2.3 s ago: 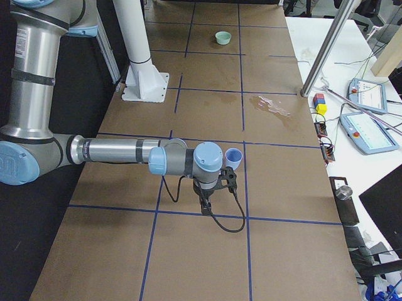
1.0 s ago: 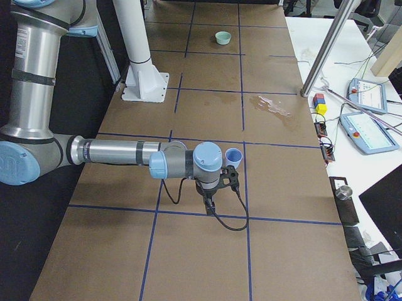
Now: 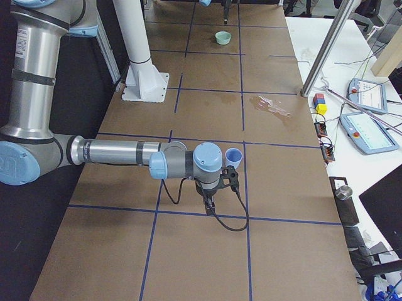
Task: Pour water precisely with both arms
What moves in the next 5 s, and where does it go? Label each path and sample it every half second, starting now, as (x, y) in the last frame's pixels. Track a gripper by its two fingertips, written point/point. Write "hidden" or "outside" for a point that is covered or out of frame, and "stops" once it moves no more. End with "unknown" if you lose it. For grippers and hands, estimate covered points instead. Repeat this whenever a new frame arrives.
mint green bowl: (223, 38) (223, 38) (223, 38) (226, 41) (230, 43) (231, 51) (226, 70) (224, 81) (222, 86) stops
robot's left gripper: (226, 25)/(225, 30) (223, 35)/(223, 39) (222, 39)/(222, 40) (221, 40)/(221, 40) (228, 40)/(228, 40) (230, 51)/(230, 51) (224, 70)/(224, 70) (222, 82)/(222, 83) (221, 85)/(221, 85) (221, 81)/(222, 85) (223, 67)/(225, 73)
robot's right gripper: (205, 190)/(209, 211) (205, 190)/(209, 211) (205, 190)/(209, 211) (205, 190)/(209, 211) (205, 189)/(209, 210) (205, 189)/(210, 210) (205, 189)/(210, 210) (205, 189)/(210, 210) (205, 189)/(210, 210) (206, 188)/(210, 210) (209, 180)/(213, 201)

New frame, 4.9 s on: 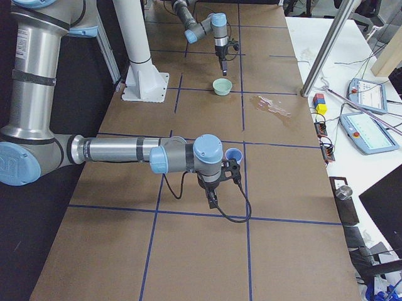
robot's left gripper: (222, 72)/(225, 77) (223, 60)/(224, 66) stops
robot's right gripper: (207, 183)/(212, 204) (213, 170)/(218, 190) (223, 148)/(226, 167) (225, 135)/(227, 152) (220, 144)/(222, 160) (219, 154)/(221, 169) (221, 154)/(223, 168) (223, 153)/(225, 167) (228, 156)/(230, 170) (233, 156)/(235, 170) (236, 155)/(238, 169)

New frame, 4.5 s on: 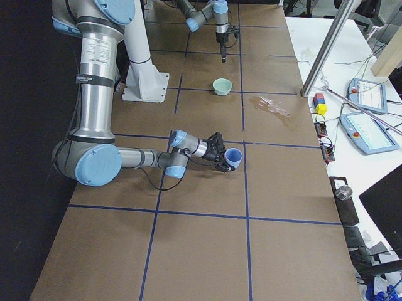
light blue cup: (233, 159) (235, 157) (237, 154) (239, 145) (242, 125) (238, 111) (234, 97) (231, 87) (230, 86) (229, 84) (228, 83)
robot's right gripper: (233, 156)/(235, 170) (236, 155)/(238, 169) (238, 155)/(240, 167) (242, 146)/(245, 157) (243, 124)/(248, 134) (247, 110)/(251, 118) (238, 95)/(241, 99) (230, 92)/(234, 92) (229, 92)/(233, 88) (230, 91)/(234, 84) (231, 90)/(234, 81)

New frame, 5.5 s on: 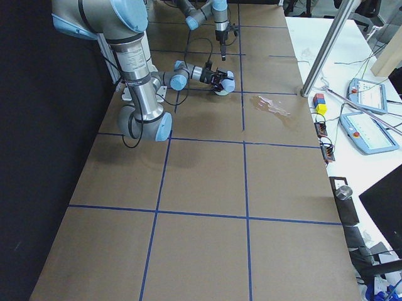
light blue cup: (228, 83) (228, 82) (228, 82) (228, 79) (229, 76) (229, 74) (229, 73) (230, 79) (229, 107) (228, 135) (227, 149)
robot's right gripper: (231, 90)/(235, 80) (231, 89)/(235, 79) (231, 89)/(235, 79) (231, 88)/(235, 78) (232, 84)/(235, 75) (232, 81)/(235, 76) (231, 74)/(234, 78) (233, 78)/(233, 86) (232, 104)/(233, 114) (231, 133)/(232, 144) (230, 152)/(232, 164)

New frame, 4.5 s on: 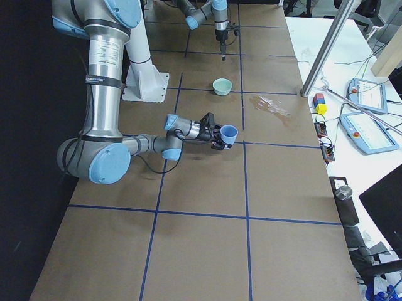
light blue cup: (228, 136) (227, 149) (227, 158) stops
robot's right gripper: (231, 134)/(232, 145) (230, 153)/(232, 164) (230, 157)/(231, 169) (229, 155)/(230, 169) (228, 154)/(230, 169) (224, 156)/(226, 171) (218, 154)/(220, 170) (209, 158)/(212, 174) (200, 163)/(204, 181) (204, 172)/(208, 191) (218, 184)/(222, 205)

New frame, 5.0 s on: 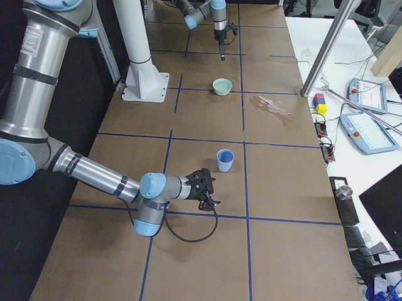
mint green bowl: (222, 87) (222, 87) (222, 87) (222, 87) (222, 87) (222, 87) (222, 87) (225, 85) (228, 82) (232, 66) (235, 49)
robot's left gripper: (222, 57)/(223, 62) (222, 57)/(223, 63) (222, 58)/(223, 63) (222, 60)/(224, 66) (221, 69)/(223, 75) (220, 77)/(224, 83) (221, 82)/(223, 86) (222, 84)/(223, 84) (226, 80)/(226, 80) (231, 66)/(231, 66) (236, 47)/(236, 47)
robot's right gripper: (218, 184)/(223, 206) (222, 197)/(227, 220) (218, 200)/(223, 224) (201, 199)/(206, 223) (199, 193)/(203, 217) stops

